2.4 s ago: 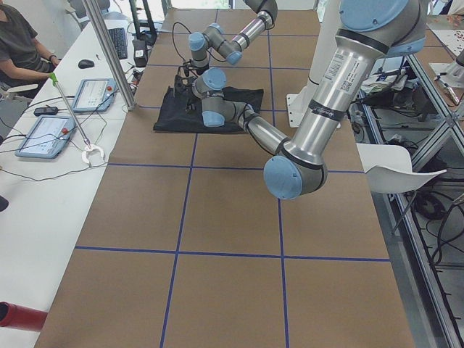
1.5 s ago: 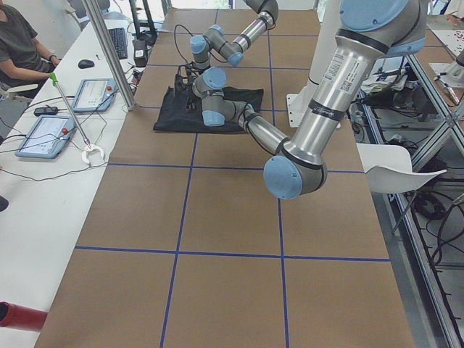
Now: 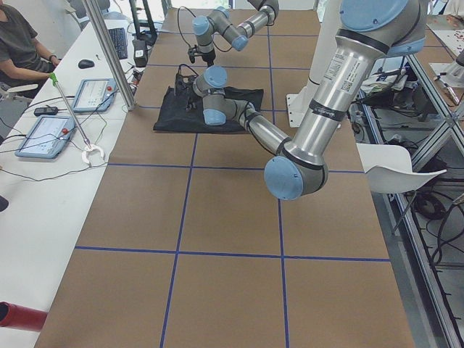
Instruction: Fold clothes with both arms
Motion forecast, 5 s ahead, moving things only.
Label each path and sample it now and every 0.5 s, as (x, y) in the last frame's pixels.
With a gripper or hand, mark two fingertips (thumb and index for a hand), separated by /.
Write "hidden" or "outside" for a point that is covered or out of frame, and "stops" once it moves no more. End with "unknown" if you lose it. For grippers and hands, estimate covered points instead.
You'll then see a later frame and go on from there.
robot's left gripper: (186, 107)/(187, 88) (189, 106)/(189, 88) (191, 108)/(191, 89) (193, 108)/(192, 90) (193, 108)/(193, 89) (193, 107)/(193, 89) (193, 107)/(193, 88) (194, 108)/(194, 89) (213, 111)/(211, 92) (241, 109)/(237, 92) (258, 114)/(252, 98)
robot's right gripper: (215, 78)/(213, 67) (215, 79)/(212, 68) (225, 88)/(222, 76) (233, 91)/(230, 79) (234, 93)/(231, 80) (233, 90)/(230, 78) (233, 84)/(230, 71) (234, 76)/(231, 65) (235, 65)/(232, 56) (235, 58)/(233, 51) (235, 59)/(234, 54)

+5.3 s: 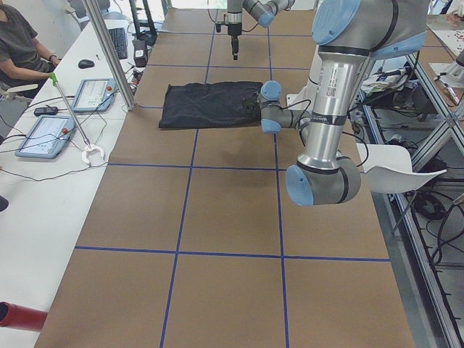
robot's left gripper: (261, 118)/(255, 102) (266, 121)/(260, 106) (266, 122)/(261, 108) (263, 120)/(259, 110) (257, 112)/(256, 111) (255, 107)/(254, 106) stops
robot's right gripper: (236, 59)/(234, 54) (236, 59)/(235, 54) (236, 59)/(235, 54) (236, 59)/(235, 54) (236, 59)/(235, 54) (240, 66)/(240, 62) (246, 83)/(248, 78) (247, 84)/(250, 79) (250, 86)/(254, 80) (255, 89)/(258, 83) (254, 93)/(258, 86)

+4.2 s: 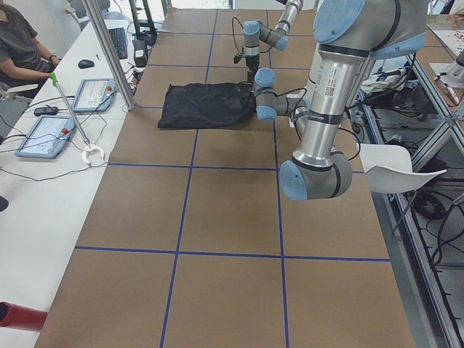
black garment: (209, 106) (209, 106) (209, 106) (209, 106) (209, 106) (209, 105) (212, 104) (216, 103) (220, 101) (217, 101) (212, 101)
robot's left gripper: (256, 107)/(256, 106) (256, 106)/(256, 106) (256, 106)/(256, 106) (256, 106)/(256, 106) (256, 106)/(256, 105) (256, 106)/(256, 105) (257, 102)/(257, 101) (264, 104)/(264, 103) (269, 98)/(269, 97) (248, 89)/(248, 88) (217, 93)/(216, 92)
robot's right gripper: (252, 87)/(255, 81) (255, 91)/(258, 84) (254, 93)/(258, 86) (254, 93)/(257, 88) (255, 92)/(256, 90) (254, 90)/(254, 90) (260, 85)/(261, 85) (270, 79)/(271, 79) (262, 69)/(262, 69) (244, 67)/(244, 67) (229, 69)/(230, 68)

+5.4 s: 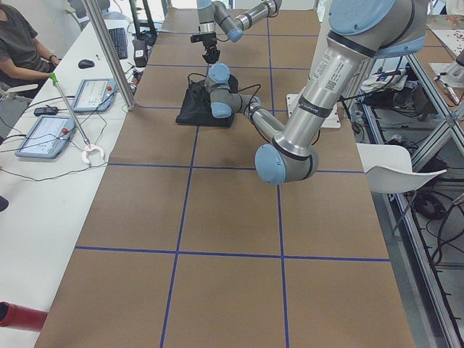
hand (as seen in image) on the left: (53, 73)/(56, 76) (53, 73)/(56, 76) (53, 73)/(56, 76) (53, 73)/(56, 76) (53, 73)/(56, 76) (53, 73)/(56, 76) (53, 73)/(56, 76) (53, 73)/(56, 76) (53, 73)/(56, 76) (49, 68)/(52, 73) (43, 62)/(46, 68)
robot's left gripper: (206, 99)/(205, 99) (196, 105)/(196, 105) (192, 111)/(191, 110) (191, 110)/(191, 109) (192, 108)/(190, 105) (192, 110)/(186, 96) (186, 111)/(179, 94) (185, 118)/(179, 101) (187, 122)/(181, 105) stops
robot's right gripper: (214, 70)/(215, 69) (204, 72)/(204, 71) (199, 76)/(200, 75) (198, 75)/(198, 75) (197, 75)/(198, 75) (191, 73)/(199, 70) (193, 82)/(202, 77) (198, 92)/(205, 85) (197, 92)/(203, 84) (190, 85)/(196, 77) (184, 78)/(190, 70)

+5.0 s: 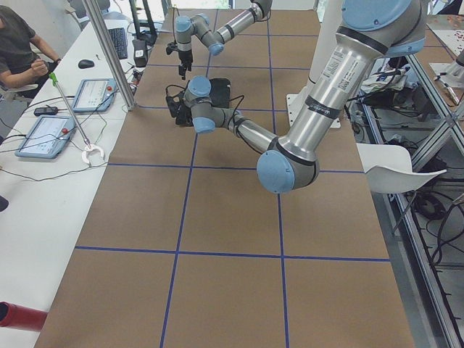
reacher stick with green handle: (75, 118) (72, 116) (68, 111) (46, 64) (28, 22) (42, 25) (57, 28) (66, 31) (72, 35) (77, 39) (79, 40)
hand (as seen in image) on the left: (43, 62)/(46, 67) (43, 66)/(47, 74) (43, 70)/(47, 79) (34, 59)/(40, 66) (27, 50)/(34, 54) (32, 53)/(38, 58) (37, 57)/(42, 62) (40, 58)/(44, 63) (42, 58)/(46, 63) stops
hand (as seen in image) on the right: (58, 65)/(62, 65) (57, 66)/(61, 66) (56, 67)/(60, 67) (54, 65)/(58, 66) (52, 63)/(56, 64) (52, 52)/(56, 54) (52, 41)/(55, 43) (52, 40)/(57, 42) (54, 44)/(59, 48) (55, 48)/(61, 53) (53, 55)/(59, 59)
robot's left gripper: (187, 122)/(182, 104) (181, 134)/(180, 115) (170, 161)/(175, 142) (167, 194)/(178, 175) (174, 218)/(186, 197) (179, 225)/(191, 203) (195, 244)/(206, 220) (204, 246)/(213, 223) (203, 242)/(212, 218) (205, 246)/(214, 223) (206, 249)/(215, 225)
robot's right gripper: (184, 78)/(190, 70) (176, 62)/(180, 55) (183, 44)/(185, 36) (198, 27)/(198, 20) (205, 11)/(204, 6) (210, 8)/(210, 3) (221, 7)/(221, 1) (228, 4)/outside (230, 3)/outside (231, 5)/outside (233, 8)/(233, 1)

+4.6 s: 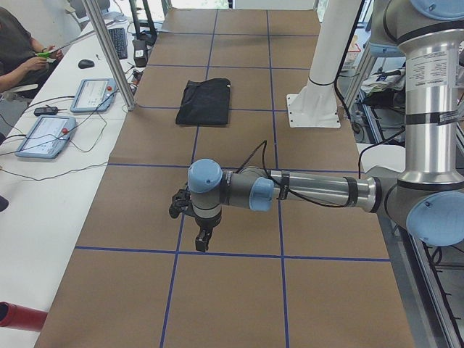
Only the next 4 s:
hand (as seen in image) on the right: (55, 49)/(62, 54) (53, 56)/(58, 60) stops

